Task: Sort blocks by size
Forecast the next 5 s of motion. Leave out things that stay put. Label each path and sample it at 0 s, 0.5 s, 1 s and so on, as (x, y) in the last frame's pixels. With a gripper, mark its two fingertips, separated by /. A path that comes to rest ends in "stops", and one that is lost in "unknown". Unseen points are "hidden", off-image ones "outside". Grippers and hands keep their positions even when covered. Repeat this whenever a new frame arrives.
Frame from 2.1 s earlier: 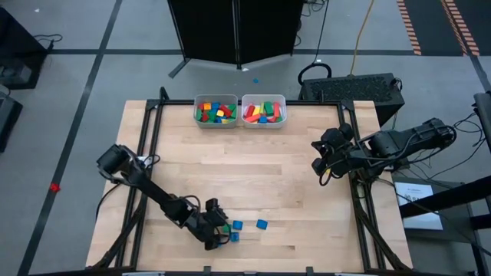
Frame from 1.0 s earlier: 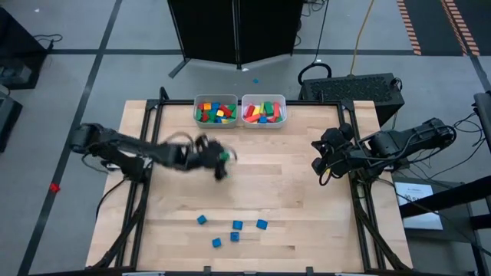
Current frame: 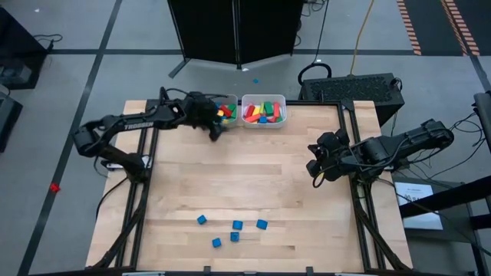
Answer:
blue cube: (262, 224) (262, 224) (262, 224) (262, 224) (262, 224) (262, 224) (262, 224) (262, 224) (259, 198) hidden hidden
robot's left gripper: (223, 119)/(228, 128) (248, 175)/(246, 189) (257, 207)/(252, 221) (267, 213)/(262, 227) (266, 215)/(261, 229) (266, 216)/(261, 230) (267, 221)/(263, 234) (263, 223)/(262, 228) (263, 205)/(263, 211) (235, 120)/(237, 124) (216, 107)/(220, 111)

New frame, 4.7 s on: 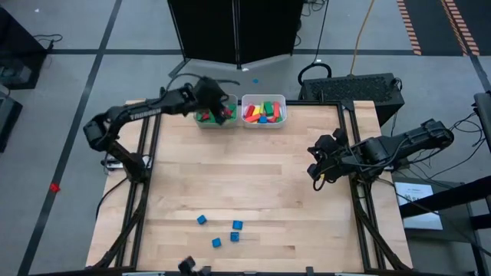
robot's left gripper: (221, 102)/(225, 106) (217, 108)/(223, 116) (228, 160)/(228, 172) (235, 206)/(233, 221) (236, 213)/(233, 227) (239, 215)/(236, 229) (242, 218)/(239, 232) (245, 218)/(245, 232) (242, 219)/(242, 226) (240, 211)/(241, 216) (228, 139)/(231, 143)

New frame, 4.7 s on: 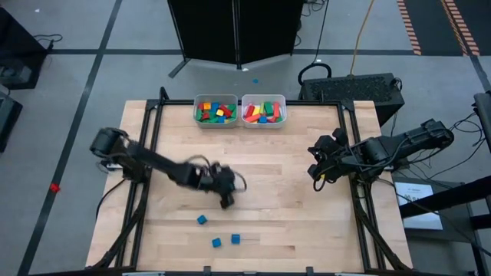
robot's left gripper: (235, 185)/(237, 190) (218, 117)/(222, 121) (211, 110)/(217, 116) (220, 185)/(222, 195) (203, 210)/(209, 218) (200, 211)/(207, 219) (200, 212)/(205, 216) (211, 201)/(211, 201) (227, 137)/(227, 137) (217, 105)/(219, 107) (233, 160)/(233, 166)

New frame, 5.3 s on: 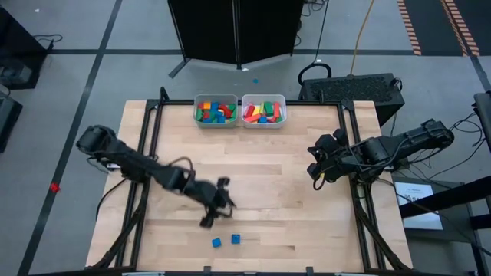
blue cube: (236, 238) (236, 238) (236, 238) (236, 238) (236, 238) hidden hidden (214, 107) (209, 114) stops
robot's left gripper: (236, 205)/(233, 214) (239, 235)/(234, 247) (241, 229)/(238, 243) (242, 233)/(240, 247) (237, 231)/(238, 244) (236, 226)/(236, 232) (224, 134)/(228, 139) (207, 102)/(212, 106) (218, 119)/(224, 126) (218, 196)/(221, 206) (213, 227)/(209, 241)

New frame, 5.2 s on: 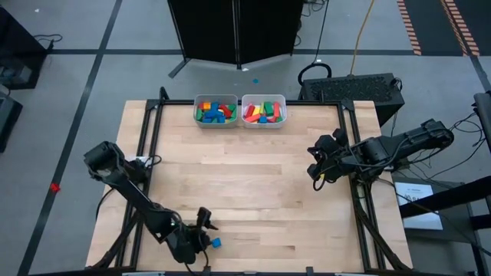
blue cube: (216, 242) hidden hidden hidden hidden hidden hidden hidden (232, 117) stops
robot's left gripper: (218, 230)/(213, 242) (220, 239)/(212, 249) (225, 244)/(216, 253) (222, 246)/(218, 250) (234, 229)/(231, 233) (246, 144)/(247, 150) (225, 100)/(229, 104) (229, 105)/(232, 112) (230, 96)/(234, 103) (156, 85)/(158, 98) (121, 110)/(121, 122)
robot's right gripper: (308, 149)/(308, 149) (307, 149)/(307, 149) (307, 149)/(307, 149) (307, 149)/(307, 149) (307, 149)/(307, 149) (307, 149)/(307, 149) (307, 148)/(307, 148) (307, 145)/(308, 144) (312, 143)/(313, 141) (351, 117)/(351, 115) (352, 135)/(351, 133)

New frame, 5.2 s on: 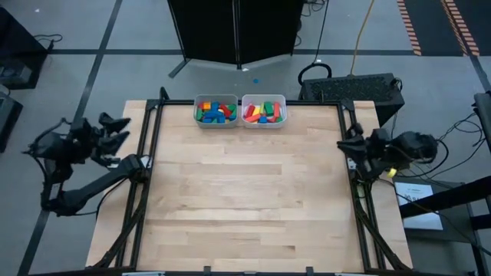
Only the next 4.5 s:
robot's left gripper: (131, 117)/(129, 128) (167, 130)/(162, 141) (186, 146)/(181, 157) (191, 147)/(191, 158) (193, 152)/(193, 162) stops
robot's right gripper: (338, 144)/(338, 143) (322, 159)/(322, 157) (317, 164)/(316, 162) (312, 169)/(311, 167) stops

